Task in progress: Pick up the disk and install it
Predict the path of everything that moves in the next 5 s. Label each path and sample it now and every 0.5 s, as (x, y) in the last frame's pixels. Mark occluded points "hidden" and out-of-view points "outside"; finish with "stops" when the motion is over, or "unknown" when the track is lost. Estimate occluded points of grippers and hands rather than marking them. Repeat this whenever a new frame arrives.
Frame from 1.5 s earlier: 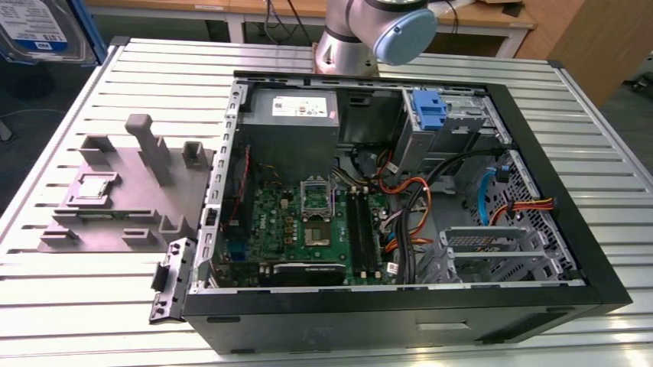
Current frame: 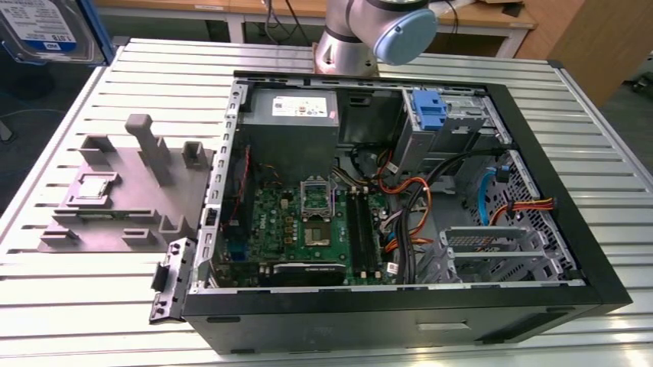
hard disk in blue caddy: (44, 20) (47, 20) (49, 20) (51, 20) (54, 20) (56, 20) (58, 20) (60, 21) (63, 21) (67, 21) (70, 21)

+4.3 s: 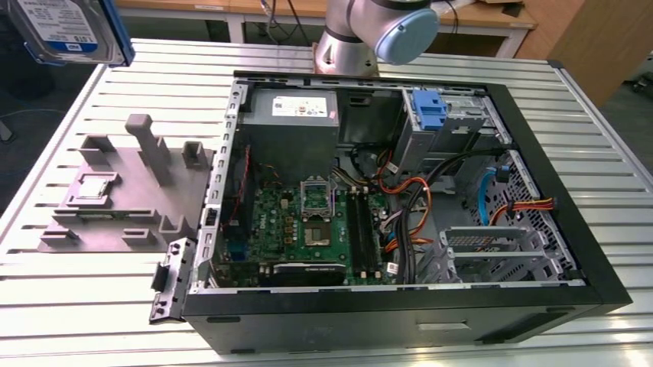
hard disk in blue caddy: (65, 21) (68, 21) (71, 21) (74, 21) (76, 21) (79, 21) (81, 21) (84, 21) (87, 21) stops

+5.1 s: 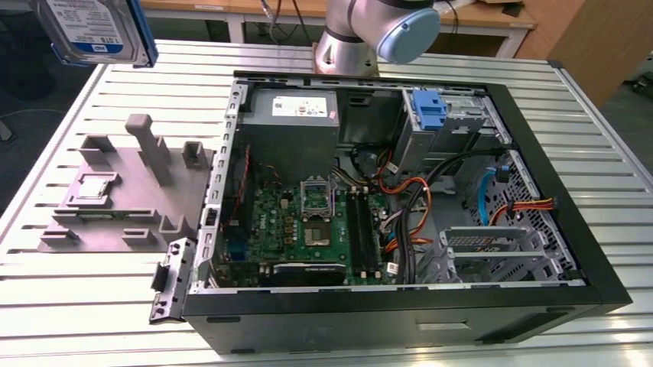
hard disk in blue caddy: (92, 21) (95, 21) (97, 22) (99, 22) (102, 22) (104, 22) (107, 22) (109, 22) (111, 22) (114, 22) (117, 22)

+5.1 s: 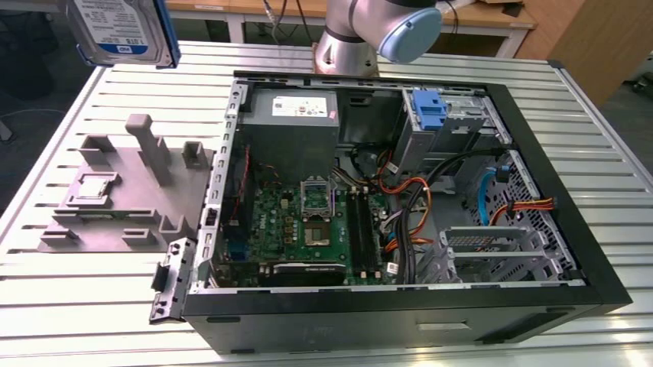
hard disk in blue caddy: (117, 22) (119, 22) (122, 22) (124, 22) (127, 22) (129, 22) (130, 22) (133, 22) stops

